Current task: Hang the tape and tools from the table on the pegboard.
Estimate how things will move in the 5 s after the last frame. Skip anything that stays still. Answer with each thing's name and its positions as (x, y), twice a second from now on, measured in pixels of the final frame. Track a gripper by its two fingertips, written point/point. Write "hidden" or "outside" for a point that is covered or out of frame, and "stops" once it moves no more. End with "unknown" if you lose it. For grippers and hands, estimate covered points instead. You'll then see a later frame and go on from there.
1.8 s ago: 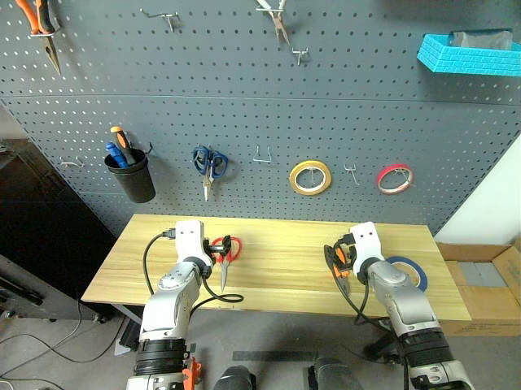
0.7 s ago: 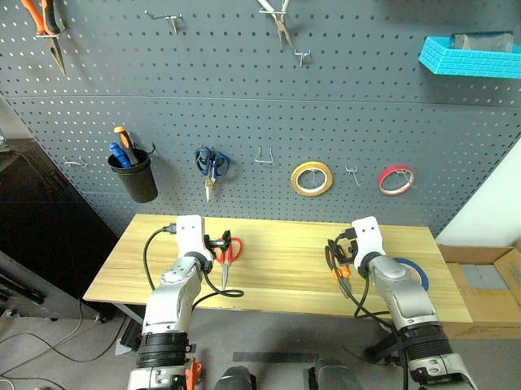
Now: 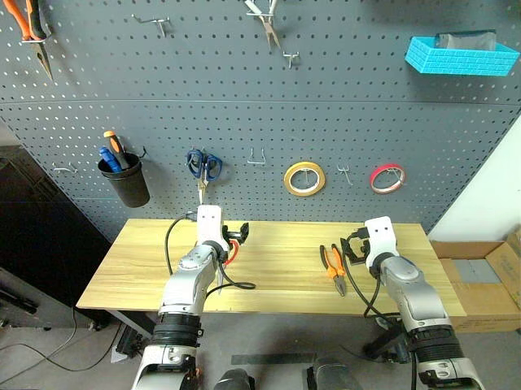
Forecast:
blue tape roll: (401, 275) (398, 265) (396, 256) (397, 251) (399, 245) (392, 218) (360, 182) (337, 173) (338, 176) (351, 170) (355, 163)
orange and black pliers: (334, 268) (332, 261) (330, 255) (331, 250) (332, 250) (330, 251) (329, 257) (329, 261) (328, 262) (334, 254) (336, 247)
red scissors: (222, 259) (217, 254) (213, 250) (211, 245) (212, 243) (212, 246) (214, 253) (218, 257) (216, 258) (218, 247) (218, 239)
red-handled screwdriver: hidden hidden (182, 258) (181, 254) (182, 253) (182, 256) hidden hidden (188, 266) (189, 255) (187, 247)
left gripper: (212, 223)/(247, 223) (255, 227)/(281, 241) (299, 231)/(316, 258) (311, 233)/(325, 263) (313, 227)/(328, 257) (302, 217)/(321, 243) (268, 191)/(294, 209) (252, 180)/(282, 195) (260, 211)/(287, 226) (260, 243)/(284, 262) (258, 250)/(283, 269)
right gripper: (341, 240)/(368, 231) (353, 249)/(378, 236) (364, 257)/(388, 241) (372, 254)/(390, 239) (378, 248)/(389, 240) (373, 230)/(380, 225) (343, 202)/(350, 198) (324, 199)/(341, 187) (323, 233)/(346, 218) (323, 235)/(347, 230) (323, 229)/(345, 226)

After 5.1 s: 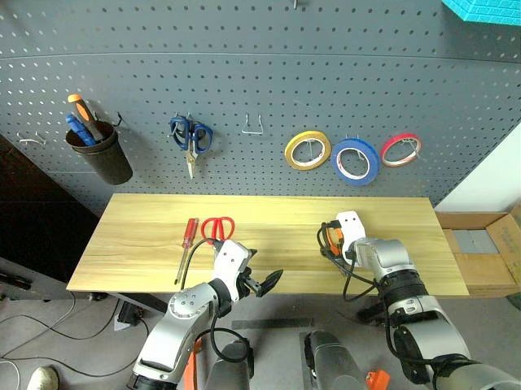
blue tape roll: (355, 162) (356, 161) (359, 160) (364, 159) (371, 152) (376, 149) (377, 147) (374, 146) (370, 145) (359, 143) (362, 144)
orange and black pliers: (335, 245) (334, 244) (311, 209) (256, 125) (248, 70) (262, 45) (271, 48) (265, 82) (261, 81) (250, 83) (253, 84)
red scissors: (217, 238) (216, 237) (217, 235) (221, 233) (222, 225) (223, 222) (222, 221) (221, 221) (217, 221) stops
red-handled screwdriver: (186, 246) (185, 245) (185, 245) hidden hidden hidden hidden hidden (185, 229) stops
left gripper: (257, 250)/(283, 270) (257, 245)/(283, 264) (249, 223)/(278, 239) (229, 176)/(265, 186) (220, 157)/(255, 164) (221, 155)/(255, 163) (222, 156)/(255, 164) (221, 156)/(252, 165) (201, 236)/(237, 236) (198, 241)/(229, 241) (206, 238)/(223, 238)
right gripper: (322, 227)/(344, 225) (324, 234)/(340, 231) (300, 203)/(313, 200) (245, 122)/(258, 120) (233, 71)/(249, 70) (244, 42)/(262, 44) (250, 55)/(274, 54) (244, 119)/(279, 106) (257, 188)/(287, 154) (253, 266)/(256, 224) (252, 263)/(254, 221)

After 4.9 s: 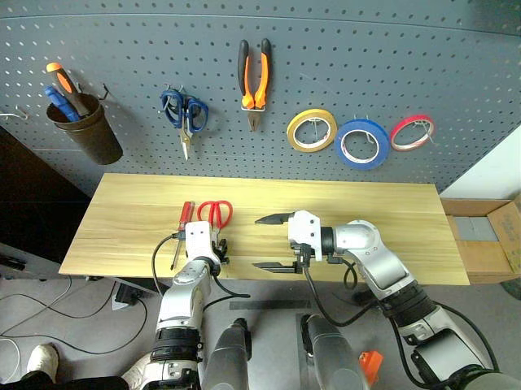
blue tape roll: (362, 144) (360, 144) (358, 147) (358, 156) (358, 166) (357, 166) (356, 162) (359, 156) (359, 154) stops
orange and black pliers: (254, 84) (251, 84) (252, 89) (259, 101) (266, 114) (264, 115) (261, 110) (260, 99) (258, 96) (257, 93) (261, 92)
red scissors: (214, 222) (217, 222) (218, 218) (204, 188) (192, 152) (198, 152) (193, 143) (185, 136) (182, 134) (179, 132) (185, 130)
red-handled screwdriver: (182, 231) (181, 232) (182, 233) (187, 237) (194, 242) (195, 243) (191, 240) (186, 232) (180, 220) (175, 209) (145, 147)
left gripper: (204, 239)/(224, 239) (213, 233)/(219, 233) (211, 235)/(216, 236) (195, 211)/(200, 213) (183, 180)/(190, 182) (185, 187)/(211, 191) (172, 213)/(204, 216) (169, 223)/(192, 224) (172, 213)/(187, 214) (174, 203)/(182, 204) (143, 148)/(150, 149)
right gripper: (252, 264)/(254, 222) (252, 257)/(256, 216) (258, 239)/(268, 201) (254, 209)/(271, 174) (244, 178)/(265, 145) (247, 175)/(269, 144) (238, 218)/(254, 181) (222, 240)/(234, 199) (220, 226)/(236, 185) (219, 212)/(237, 171) (199, 185)/(225, 148)

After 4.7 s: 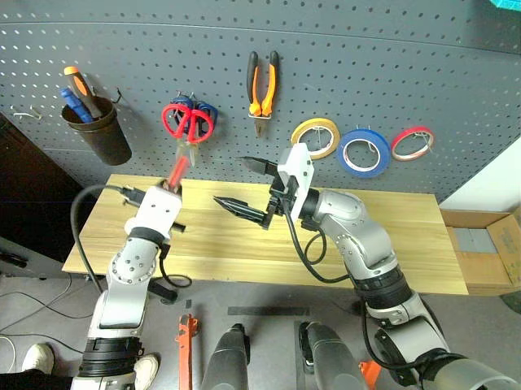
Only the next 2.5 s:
red-handled screwdriver: (171, 185) (129, 122) (86, 59) (69, 49) (94, 98) (100, 99)
left gripper: (168, 182)/(175, 184) (126, 125)/(133, 126) (85, 68)/(92, 69) (55, 47)/(73, 50) (42, 48)/(107, 59) (104, 96)/(169, 96)
right gripper: (213, 197)/(236, 158) (189, 178)/(217, 141) (165, 159)/(198, 123) (156, 152)/(190, 118) (168, 160)/(200, 124) (215, 186)/(241, 144)

